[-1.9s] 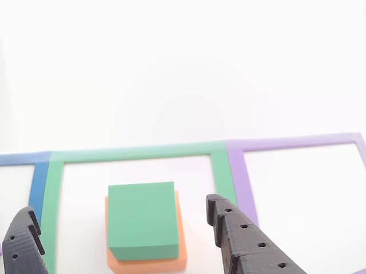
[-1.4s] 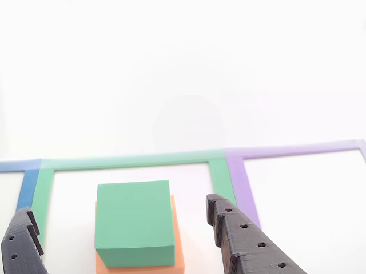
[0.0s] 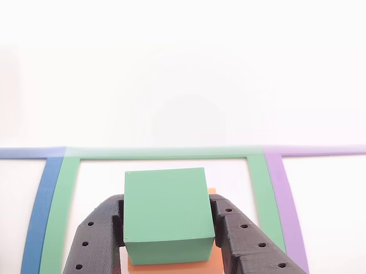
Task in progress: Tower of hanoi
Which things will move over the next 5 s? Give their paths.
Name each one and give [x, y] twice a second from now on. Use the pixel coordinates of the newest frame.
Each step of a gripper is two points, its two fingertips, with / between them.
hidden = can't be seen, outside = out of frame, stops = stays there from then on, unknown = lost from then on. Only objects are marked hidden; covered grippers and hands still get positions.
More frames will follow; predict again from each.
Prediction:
green cube: [169, 216] [169, 216] [169, 216] [169, 216] [169, 216] [169, 216] [169, 216] [169, 216] [168, 220] [168, 238] [189, 229]
small blue cube: hidden hidden [7, 187] [11, 162] hidden hidden hidden hidden hidden hidden hidden
orange block: [174, 240] [166, 234] [137, 170] [94, 149] [40, 194] [2, 254] hidden hidden hidden hidden [38, 239]
black robot gripper: [121, 196]/[213, 196] [121, 196]/[213, 196] [121, 196]/[213, 196] [121, 196]/[213, 196] [121, 196]/[213, 196] [121, 196]/[213, 196] [121, 196]/[213, 196] [121, 196]/[213, 196] [112, 196]/[212, 196] [84, 198]/[210, 196] [112, 197]/[210, 196]

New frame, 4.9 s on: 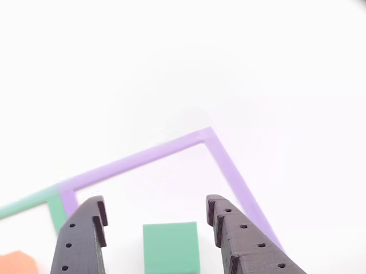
green cube: [171, 253] [263, 130] [331, 103] hidden hidden hidden hidden hidden hidden hidden hidden
small blue cube: hidden [34, 73] [81, 51] [103, 82] [95, 173] [115, 209] [136, 229] [150, 228] [163, 216] [171, 225] [177, 224]
orange block: [14, 268] [133, 122] [227, 69] [270, 125] [299, 221] [331, 258] [355, 268] [363, 270] [365, 269] hidden hidden
black robot gripper: [101, 197]/[210, 196] [157, 198]/[210, 196] [172, 198]/[210, 196] [108, 199]/[210, 196] [58, 202]/[210, 196] [54, 203]/[210, 196] [54, 203]/[210, 196] [54, 203]/[210, 196] [60, 202]/[210, 196] [91, 198]/[211, 196] [130, 197]/[212, 196]

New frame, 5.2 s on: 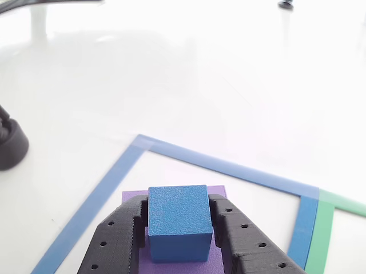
green cube: hidden hidden hidden hidden hidden [170, 207] [165, 234] [163, 247] [168, 252] [176, 253] [178, 251]
orange block: hidden hidden hidden hidden hidden [38, 241] [15, 257] [2, 268] stops

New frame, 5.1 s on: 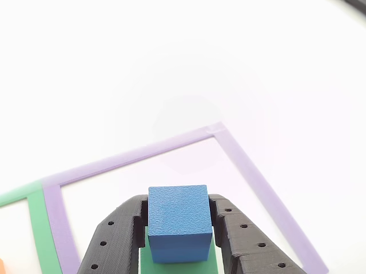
green cube: [179, 251] [179, 252] [187, 253] [217, 158] [252, 92] [279, 133] [312, 188] [328, 225] [342, 208] [346, 195] [354, 199]
small blue cube: [180, 224] [179, 227] [186, 245] [218, 151] [257, 82] [287, 120] [325, 168] [342, 199] [354, 177] [358, 162] [363, 170]
orange block: [1, 268] [1, 267] hidden [91, 180] [133, 100] [127, 142] [126, 198] [128, 238] [114, 223] [115, 208] [141, 207]
black robot gripper: [145, 196]/[212, 196] [95, 197]/[211, 196] [100, 199]/[210, 196] [168, 197]/[210, 196] [151, 198]/[210, 196] [66, 201]/[210, 196] [24, 209]/[210, 196] [14, 212]/[210, 196] [14, 212]/[210, 196] [23, 211]/[211, 196] [71, 202]/[212, 196]

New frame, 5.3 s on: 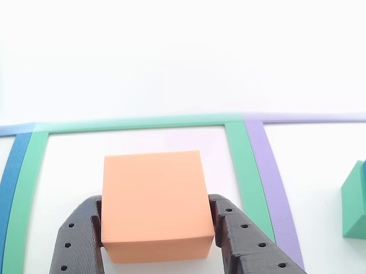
green cube: [359, 201] [343, 192] [326, 183] [324, 153] [341, 152] [364, 214] hidden hidden hidden hidden hidden
small blue cube: [365, 174] [353, 175] [340, 177] [336, 149] [352, 148] hidden hidden hidden hidden hidden hidden
orange block: [157, 207] [157, 207] [157, 207] [157, 207] [157, 207] [157, 207] [157, 207] [157, 207] [157, 207] [157, 212] [146, 230]
black robot gripper: [100, 197]/[212, 196] [100, 197]/[212, 196] [100, 197]/[212, 196] [100, 197]/[212, 196] [100, 197]/[212, 196] [100, 197]/[212, 196] [100, 197]/[212, 196] [100, 197]/[212, 196] [100, 197]/[212, 196] [89, 198]/[211, 196] [69, 200]/[210, 196]

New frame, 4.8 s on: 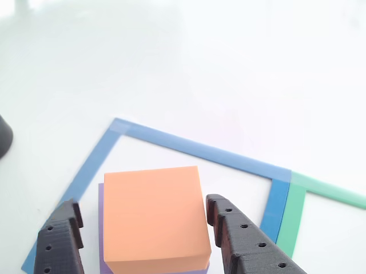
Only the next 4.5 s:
green cube: hidden hidden hidden [240, 113] [186, 109] [157, 148] [144, 207] [145, 231] [163, 242] [181, 250]
small blue cube: hidden hidden hidden [244, 105] [185, 101] [152, 134] [137, 185] [137, 203] [156, 211] [177, 219]
orange block: [156, 221] [130, 244] [73, 186] [23, 145] [5, 168] hidden hidden hidden hidden hidden
black robot gripper: [73, 200]/[210, 196] [62, 201]/[210, 196] [127, 200]/[210, 196] [180, 199]/[210, 196] [164, 198]/[210, 196] [97, 198]/[210, 196] [62, 201]/[210, 196] [55, 202]/[210, 196] [62, 201]/[210, 196] [84, 198]/[210, 196]

